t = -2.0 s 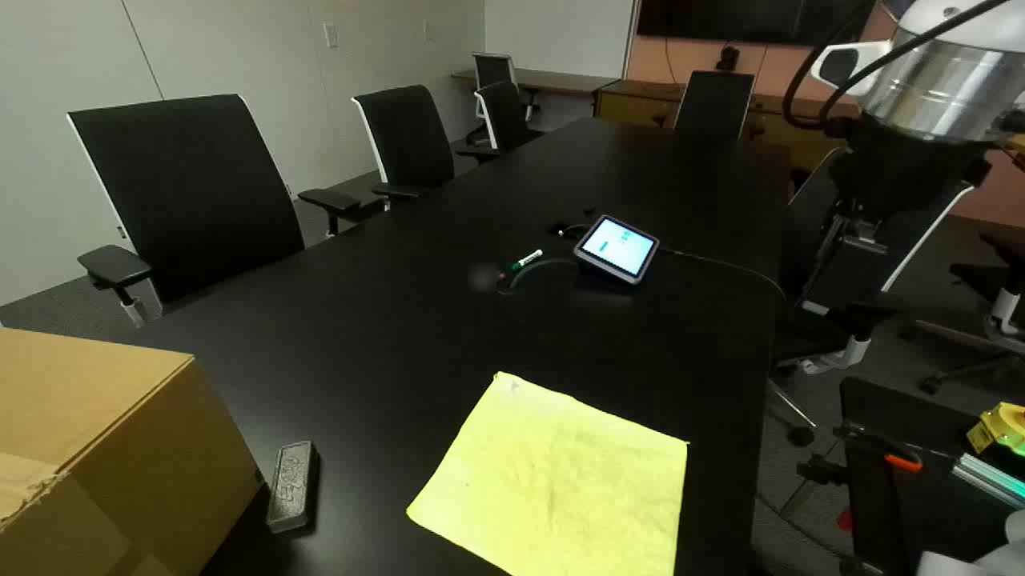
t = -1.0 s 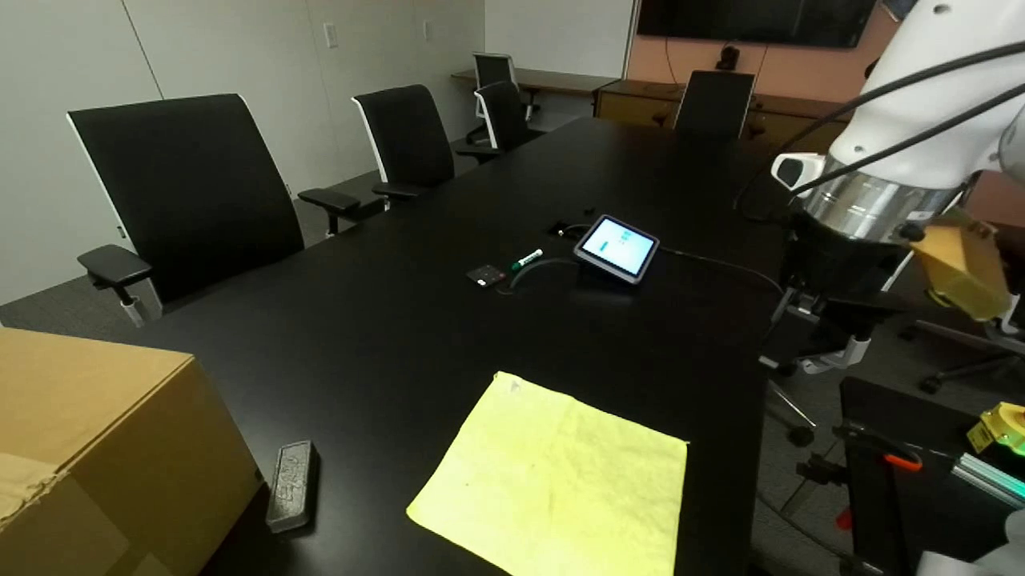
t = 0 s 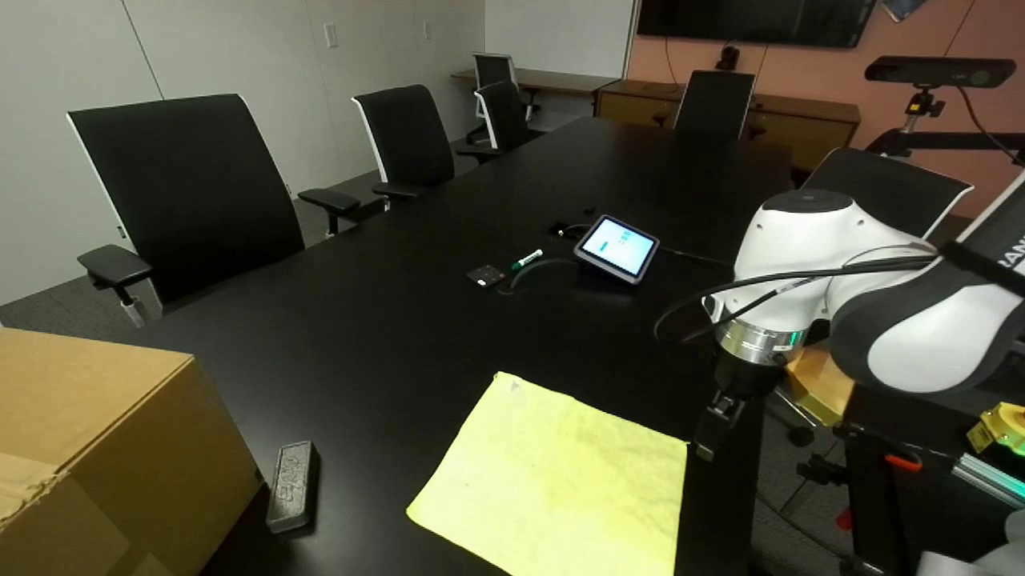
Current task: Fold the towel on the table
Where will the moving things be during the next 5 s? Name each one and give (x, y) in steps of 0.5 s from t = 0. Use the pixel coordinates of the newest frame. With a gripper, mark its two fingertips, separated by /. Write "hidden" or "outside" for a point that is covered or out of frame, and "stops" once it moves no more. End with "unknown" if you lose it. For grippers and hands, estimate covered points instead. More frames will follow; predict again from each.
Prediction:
yellow towel: (562, 486) (562, 486) (562, 486) (561, 486) (561, 485) (559, 485) (558, 484) (556, 483) (552, 480) (544, 477) (533, 478)
gripper: (729, 420)/(705, 456) (700, 426)/(675, 460) (687, 435)/(662, 466) (684, 432)/(655, 457) (677, 431)/(648, 451) (656, 441)/(644, 449) (650, 443)/(643, 448) (639, 446)/(637, 448) (621, 430)/(621, 431) (590, 395)/(589, 396) (557, 392)/(556, 393)

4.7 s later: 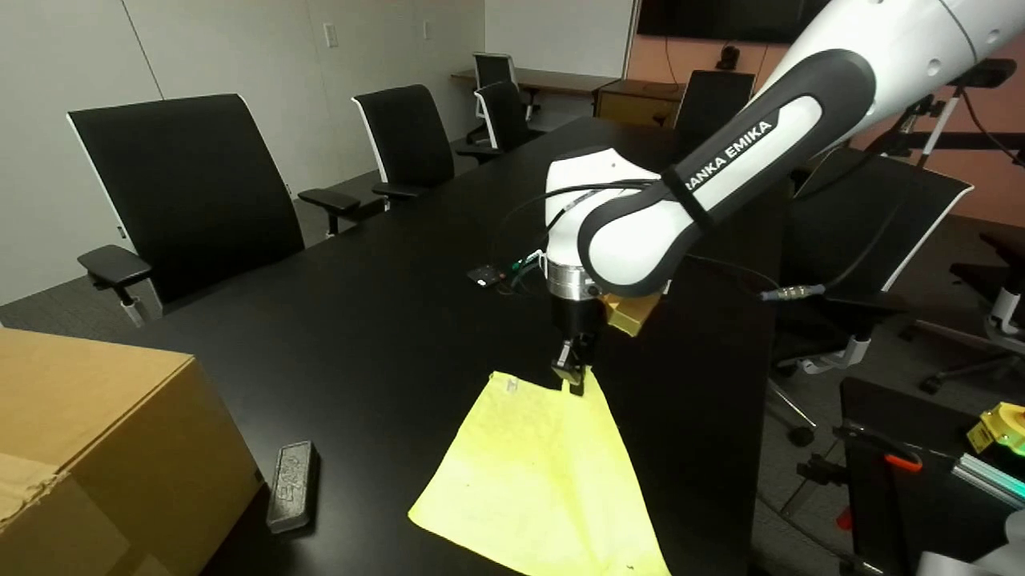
yellow towel: (541, 477) (529, 479) (518, 479) (509, 474) (502, 470) stops
gripper: (579, 391)/(578, 392) (546, 394)/(545, 395) (524, 394)/(523, 394) (522, 391)/(521, 391) (513, 382)/(509, 384) (514, 372)/(483, 383) (505, 398)/(463, 426) (520, 437)/(493, 481) (543, 458)/(537, 512) (557, 466)/(563, 522) (558, 457)/(563, 511)

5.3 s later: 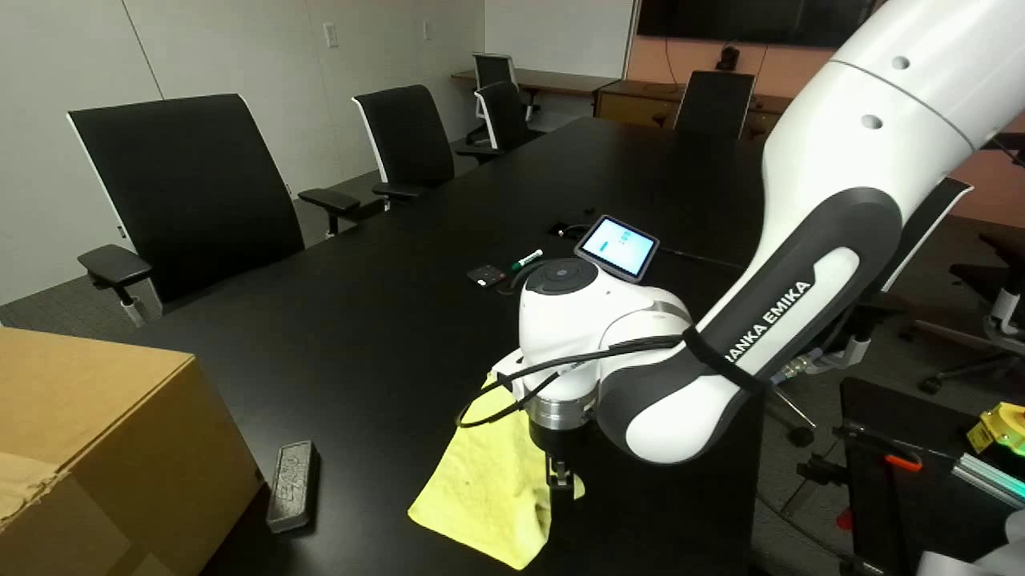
yellow towel: (501, 470) (501, 470) (501, 470) (501, 470) (501, 470) (498, 467) (493, 465) (488, 463) (482, 461) (476, 460) (474, 459)
gripper: (554, 457)/(559, 513) (554, 458)/(557, 515) (555, 459)/(558, 514) (552, 474)/(553, 508) (549, 481)/(549, 495) (539, 467)/(539, 470) (504, 445)/(504, 448) (460, 455)/(461, 458) (443, 477)/(445, 480) (420, 459)/(421, 462) (420, 429)/(425, 450)

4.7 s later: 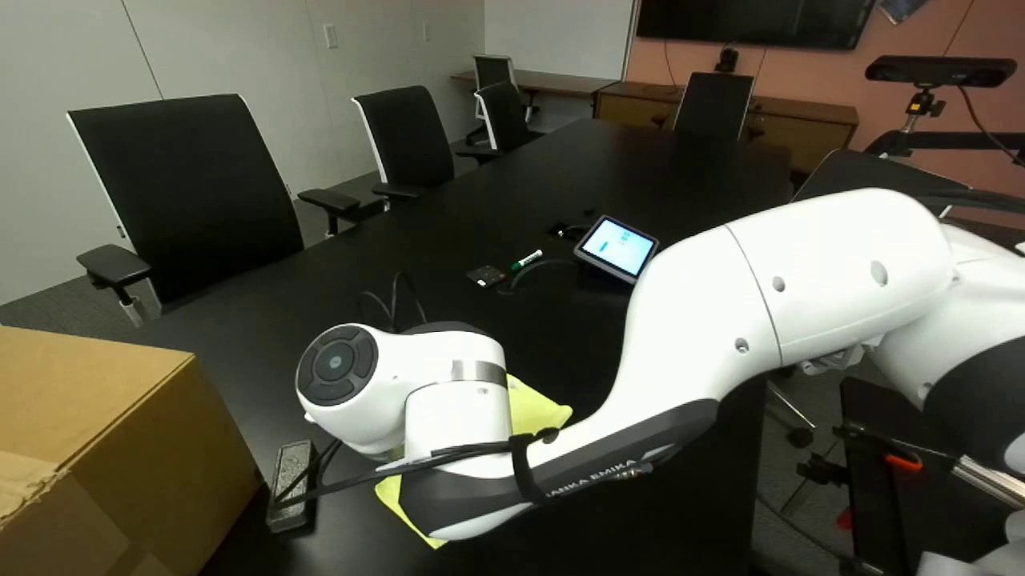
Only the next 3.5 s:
gripper: (418, 448)/(420, 452) (420, 415)/(427, 447) (449, 359)/(446, 406) (490, 336)/(475, 379) (514, 327)/(495, 369) (559, 318)/(541, 362) (622, 325)/(603, 370) (706, 337)/(689, 385)

